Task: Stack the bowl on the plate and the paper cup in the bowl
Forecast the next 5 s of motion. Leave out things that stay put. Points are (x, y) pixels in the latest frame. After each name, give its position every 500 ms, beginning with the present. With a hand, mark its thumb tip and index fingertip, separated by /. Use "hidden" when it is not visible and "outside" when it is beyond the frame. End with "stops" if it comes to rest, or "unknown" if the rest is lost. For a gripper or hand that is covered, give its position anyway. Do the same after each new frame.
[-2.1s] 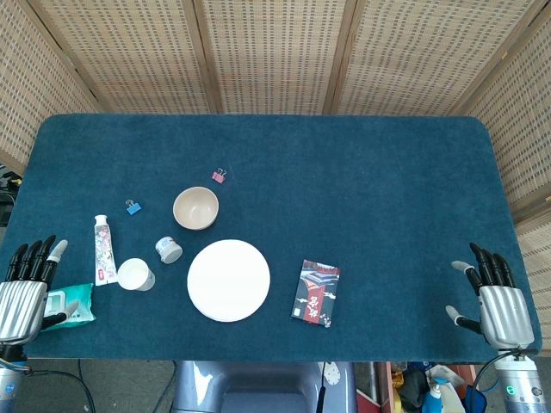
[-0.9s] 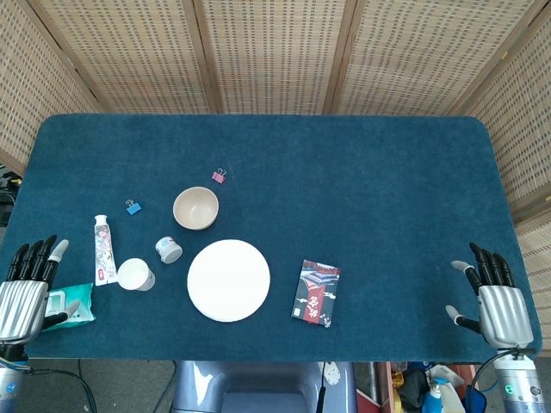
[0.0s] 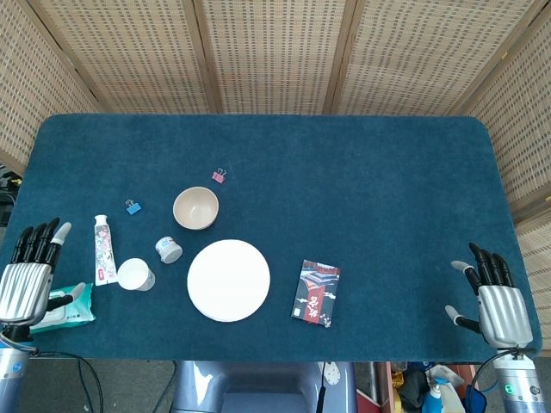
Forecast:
beige bowl: (195, 208) (195, 208) (195, 208) (195, 208) (195, 208) (198, 207) (200, 206) (196, 205) (194, 204) (200, 204) (216, 208)
left robot hand: (84, 285)/(69, 225) (99, 260)/(92, 200) (119, 229)/(118, 176) (142, 222)/(147, 180) (164, 229)/(171, 196) (180, 223)/(186, 200) (182, 221)/(188, 206) (181, 218)/(185, 208) (180, 214)/(184, 205) (186, 212)/(189, 203) (199, 217)/(204, 209)
right robot hand: (447, 307)/(452, 263) (448, 306)/(454, 262) (450, 304)/(457, 261) (454, 303)/(462, 259) (459, 300)/(468, 257) (460, 299)/(471, 255) (461, 298)/(472, 255) stops

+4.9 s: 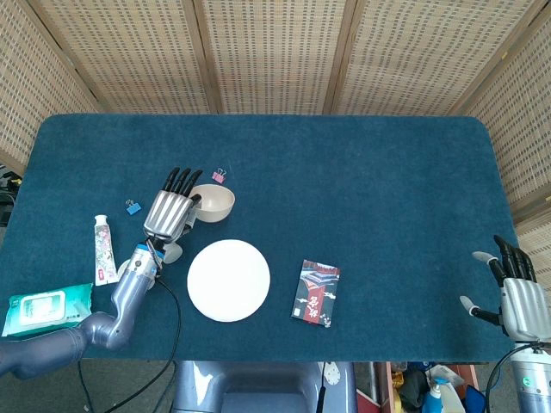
beige bowl: (212, 203) (235, 228) (232, 254) (236, 265) (233, 268) (228, 271) (222, 278) (222, 282) stops
left robot hand: (195, 212)/(200, 203) (215, 237)/(220, 231) (212, 263)/(218, 257) (215, 273)/(222, 268) (214, 275)/(221, 270) (207, 280)/(213, 274) (199, 295)/(216, 260) (194, 287)/(218, 241) (163, 275)/(180, 225) (118, 296)/(131, 255) (95, 302)/(104, 271)
right robot hand: (461, 298)/(474, 254) (464, 297)/(478, 253) (466, 295)/(480, 252) (470, 294)/(485, 250) (471, 294)/(486, 250) (471, 294)/(486, 250) (470, 293)/(485, 250) (470, 294)/(484, 251) (467, 294)/(482, 251) (462, 296)/(475, 253) (459, 298)/(470, 255)

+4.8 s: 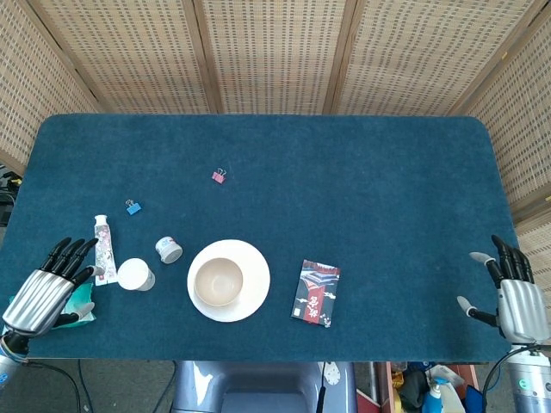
white paper cup: (136, 274) (136, 274) (136, 274) (138, 272) (139, 266) (158, 252) (198, 252) (225, 266) (221, 272) (217, 280) (217, 279)
left robot hand: (93, 305)/(102, 272) (98, 299)/(107, 269) (113, 293)/(119, 267) (126, 285)/(131, 270) (129, 276)/(134, 266) (147, 262)/(152, 252) (186, 262)/(192, 253) (214, 274)/(220, 266) (209, 279)/(216, 271) (202, 293)/(216, 271) (195, 292)/(216, 256)
right robot hand: (459, 298)/(470, 255) (459, 298)/(471, 255) (459, 298)/(472, 254) (461, 297)/(474, 253) (461, 296)/(475, 253) (463, 295)/(476, 252) (469, 294)/(484, 251) (475, 292)/(492, 249) stops

